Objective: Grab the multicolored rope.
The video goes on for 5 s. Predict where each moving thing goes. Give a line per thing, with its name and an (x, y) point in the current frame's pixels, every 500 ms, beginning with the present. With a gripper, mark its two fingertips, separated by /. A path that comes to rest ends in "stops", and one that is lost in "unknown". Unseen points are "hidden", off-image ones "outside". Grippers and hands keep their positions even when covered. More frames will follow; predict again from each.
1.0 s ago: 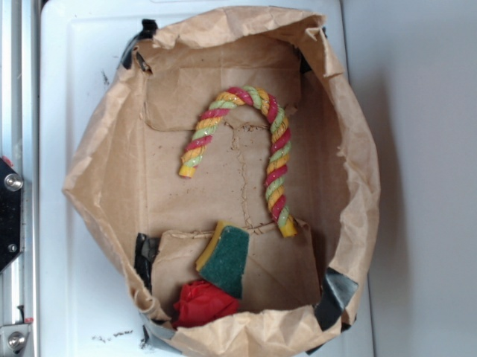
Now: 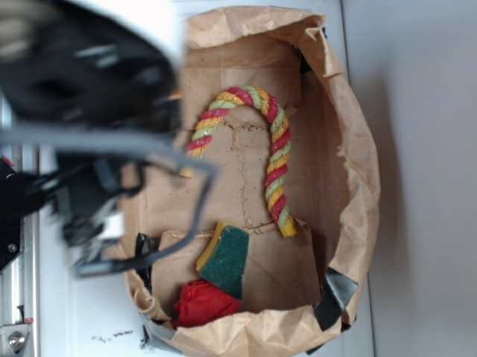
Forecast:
multicolored rope: (249, 144) (249, 144) (249, 144) (249, 144) (249, 144) (249, 144) (249, 144) (248, 145) (242, 149) (257, 135) (229, 158)
robot gripper: (108, 219)/(149, 145) (179, 194)/(227, 132) (227, 173)/(278, 120) (239, 159)/(288, 111) (249, 147)/(294, 103) (254, 138)/(294, 98) (251, 136)/(291, 99) (258, 122)/(278, 106) (249, 123)/(269, 106) (262, 108)/(280, 85) (238, 136)/(256, 111)

